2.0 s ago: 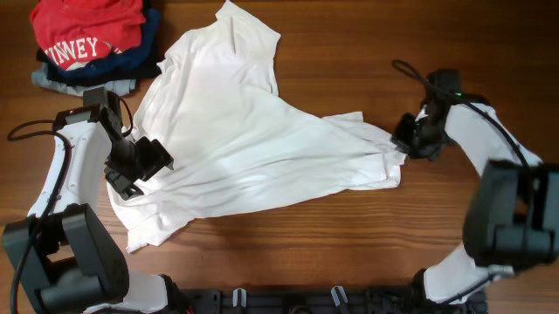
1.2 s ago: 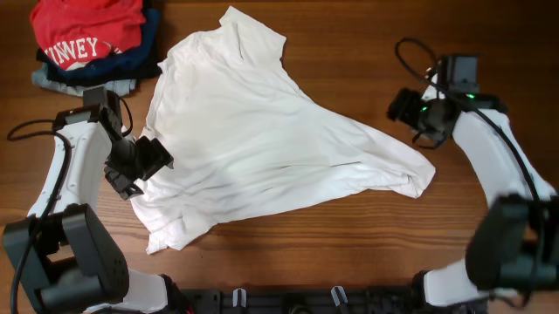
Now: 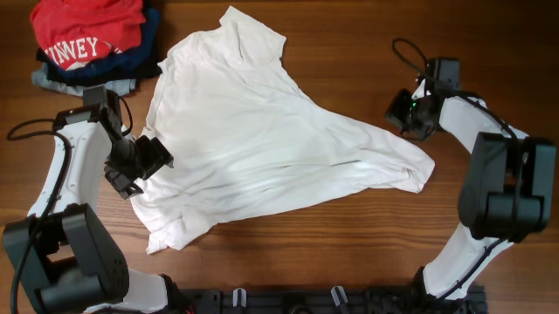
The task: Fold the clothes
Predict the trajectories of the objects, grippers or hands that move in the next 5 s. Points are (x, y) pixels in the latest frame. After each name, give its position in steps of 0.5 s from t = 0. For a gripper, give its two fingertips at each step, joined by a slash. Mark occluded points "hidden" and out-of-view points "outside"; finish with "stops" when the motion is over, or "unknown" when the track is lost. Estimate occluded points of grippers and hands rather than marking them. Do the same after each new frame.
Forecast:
robot's left gripper: (142, 188)/(169, 166) (187, 160)/(187, 160) (312, 168)/(328, 169) (329, 189)/(334, 190) (313, 190)/(332, 196) (320, 179)/(334, 190) (316, 208)/(316, 208) (309, 214)/(309, 214) stops
robot's right gripper: (391, 117)/(391, 117) (411, 103)/(422, 113) (396, 115)/(428, 137) (398, 117)/(427, 136) (397, 117)/(427, 137) (398, 118)/(427, 136) (384, 133)/(397, 140) (380, 158)/(401, 168) (388, 170)/(416, 183) (386, 177)/(407, 188) (401, 182)/(415, 192)

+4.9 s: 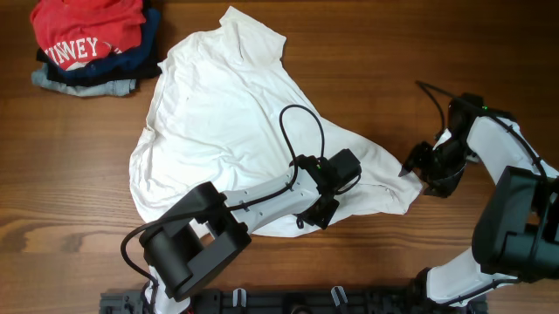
white t-shirt: (251, 149) (251, 145) (251, 144) (250, 144) (251, 143) (252, 142) (253, 140) (253, 140) (253, 140) (275, 133) (309, 123)
robot's left gripper: (309, 213)/(309, 213) (309, 213)/(309, 213) (313, 209)/(313, 209) (313, 209)/(313, 209) (313, 209)/(313, 209) (313, 209)/(313, 210) (314, 220)/(315, 221) (296, 181)/(339, 192) (225, 166)/(266, 156) (215, 167)/(256, 155) (220, 166)/(262, 155)
robot's right gripper: (402, 176)/(423, 192) (414, 154)/(415, 155) (424, 94)/(449, 118) (411, 156)/(428, 170) (410, 157)/(421, 166) (424, 125)/(424, 126) (447, 34)/(476, 62) (385, 86)/(385, 87) (367, 123)/(367, 123) (373, 96)/(373, 96) (474, 64)/(495, 81)

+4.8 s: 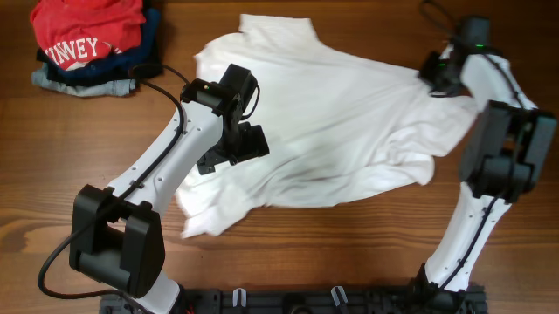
white t-shirt: (307, 123) (313, 122) (319, 121) (319, 121) (319, 121) (319, 121) (319, 122) (331, 130) (341, 138) (343, 141) (344, 142)
robot's left gripper: (215, 167)/(257, 155) (223, 166)/(265, 157) (207, 164)/(248, 151) (205, 169)/(247, 156) (203, 172)/(245, 160) (204, 171)/(246, 159) (203, 172)/(245, 160) (203, 173)/(245, 161) (203, 171)/(245, 161) (217, 162)/(258, 154) (260, 131)/(260, 131)
robot's right gripper: (430, 79)/(431, 80) (491, 22)/(522, 52) (440, 131)/(471, 161) (414, 170)/(434, 193) (424, 188)/(428, 192) (440, 170)/(457, 194) (434, 183)/(436, 186) (467, 195)/(467, 195) (500, 215)/(505, 236) (464, 156)/(481, 195) (421, 148)/(434, 163)

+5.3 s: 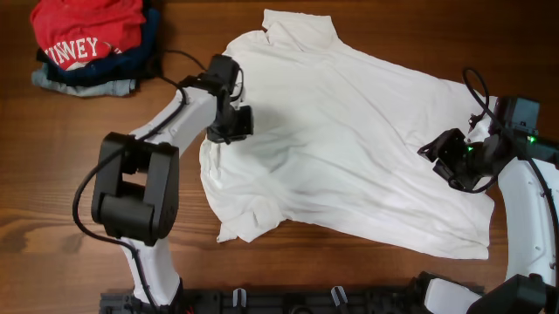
white t-shirt: (344, 142) (334, 142) (280, 146) (282, 147) (287, 147) (294, 144) (301, 140) stops
robot's left gripper: (242, 134)/(242, 134) (208, 139)/(208, 139) (145, 170)/(146, 169) (144, 185)/(180, 166) (152, 181)/(188, 162) (185, 165)/(220, 147) (154, 184)/(188, 162) (114, 193)/(152, 161) (151, 229)/(189, 197) (185, 247)/(224, 218) (200, 243)/(227, 220)
robot's right gripper: (421, 152)/(434, 166) (421, 152)/(435, 167) (422, 141)/(434, 154) (426, 130)/(426, 131) (421, 116)/(421, 116) (430, 73)/(430, 73) (432, 57)/(447, 66) (459, 19)/(500, 51) (440, 111)/(484, 145) (410, 149)/(446, 180) (408, 147)/(446, 177)

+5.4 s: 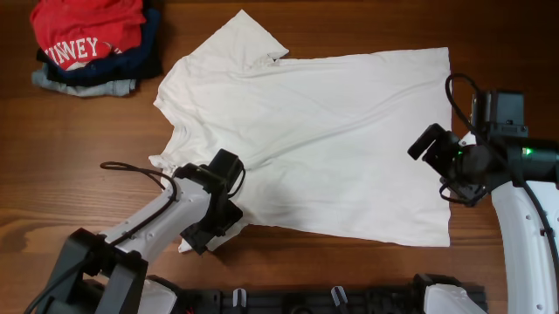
white t-shirt: (301, 140) (301, 141) (301, 141) (301, 141) (301, 141) (301, 142) (300, 141) (300, 140) (299, 137) (296, 129) (294, 123)
robot's left gripper: (202, 244)/(226, 222) (192, 251)/(219, 224) (202, 243)/(206, 239) (205, 242)/(205, 242) (205, 242)/(205, 242) (206, 245)/(206, 245) (229, 237)/(229, 237) (229, 229)/(229, 229) (211, 230)/(211, 230) (202, 151)/(202, 151) (195, 139)/(206, 132)
robot's right gripper: (412, 149)/(447, 182) (412, 152)/(447, 184) (409, 156)/(444, 188) (433, 187)/(452, 229) (425, 215)/(434, 257) (424, 234)/(425, 239) (439, 220)/(439, 220) (450, 206)/(450, 206) (460, 203)/(460, 205) (460, 171)/(460, 173) (443, 137)/(445, 153)

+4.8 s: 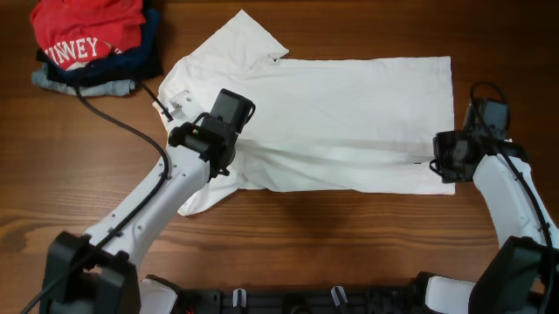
robot's left gripper: (196, 135)/(196, 135) (180, 149)/(216, 135) (185, 159)/(225, 150) (201, 153)/(213, 150) (198, 142)/(198, 142) (180, 114)/(215, 108) (201, 159)/(201, 159) (194, 174)/(194, 173) (177, 199)/(177, 199) (182, 71)/(226, 61) (256, 46)/(292, 59)
robot's right gripper: (441, 155)/(441, 157) (437, 101)/(454, 139) (411, 124)/(439, 154) (409, 127)/(438, 157) (405, 136)/(433, 165) (400, 148)/(428, 177) (407, 174)/(408, 175) (416, 177)/(417, 177) (451, 172)/(451, 172) (430, 22)/(464, 43) (401, 62)/(436, 78)

